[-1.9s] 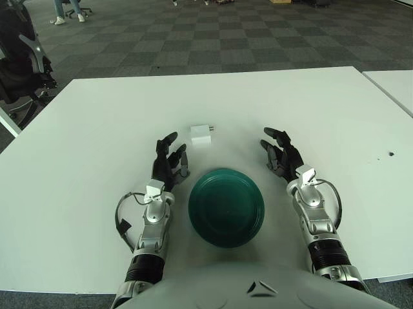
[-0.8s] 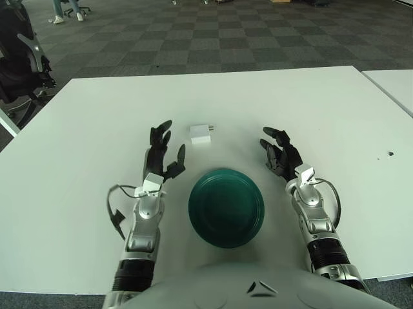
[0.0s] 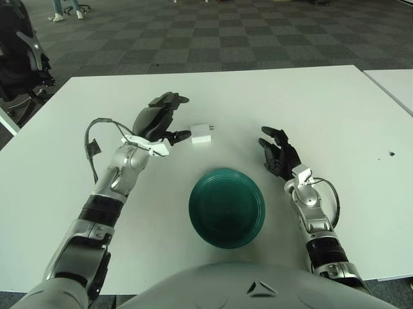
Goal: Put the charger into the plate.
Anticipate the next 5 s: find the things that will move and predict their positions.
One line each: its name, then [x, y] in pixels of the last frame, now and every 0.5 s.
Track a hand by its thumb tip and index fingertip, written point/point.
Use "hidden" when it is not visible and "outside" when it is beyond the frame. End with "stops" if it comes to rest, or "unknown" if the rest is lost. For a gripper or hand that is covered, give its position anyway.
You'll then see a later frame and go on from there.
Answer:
left robot hand: [192, 133]/[189, 100] [199, 138]/[203, 117] [204, 142]/[208, 125] [208, 137]/[211, 120] [208, 136]/[209, 117] [208, 136]/[208, 118] [207, 140]/[207, 122] [205, 144]/[206, 125] [205, 145]/[206, 126] [205, 144]/[205, 126] [199, 143]/[202, 124]

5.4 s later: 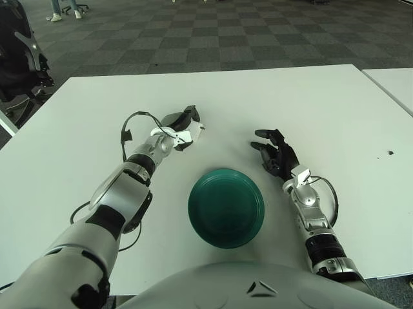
white charger: [193, 131] [196, 113] [202, 100] [217, 119] [225, 150] [226, 170] [223, 177] [225, 180] [231, 181] [237, 188] [239, 196]
left robot hand: [192, 142]/[199, 121] [196, 126]/[205, 103] [201, 115]/[213, 90] [212, 133]/[231, 110] [216, 163]/[242, 145] [216, 182]/[244, 168] [215, 189]/[242, 177] [216, 192]/[243, 178] [222, 194]/[247, 177] [227, 197]/[252, 175] [229, 199]/[253, 174]
right robot hand: [261, 147]/[255, 133] [261, 147]/[255, 133] [261, 147]/[254, 133] [261, 147]/[254, 133] [261, 148]/[254, 134] [260, 149]/[255, 139] stops

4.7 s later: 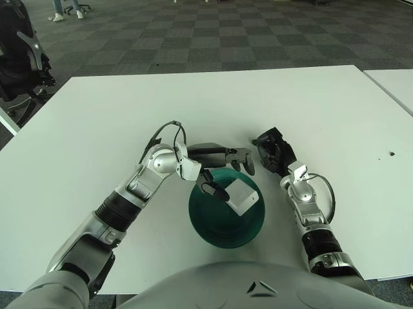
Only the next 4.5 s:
left robot hand: [229, 199]/[253, 174] [229, 199]/[253, 174] [221, 187]/[240, 163] [209, 168]/[217, 144] [197, 148]/[194, 125] [188, 143]/[179, 121] [183, 148]/[170, 127] [180, 152]/[166, 132] [182, 154]/[170, 134] [184, 156]/[173, 136]
right robot hand: [259, 147]/[257, 141] [259, 147]/[257, 141] [258, 148]/[256, 142] [257, 148]/[255, 142] [255, 149]/[253, 142] [257, 149]/[255, 139] [261, 150]/[259, 134] [262, 151]/[261, 132] stops

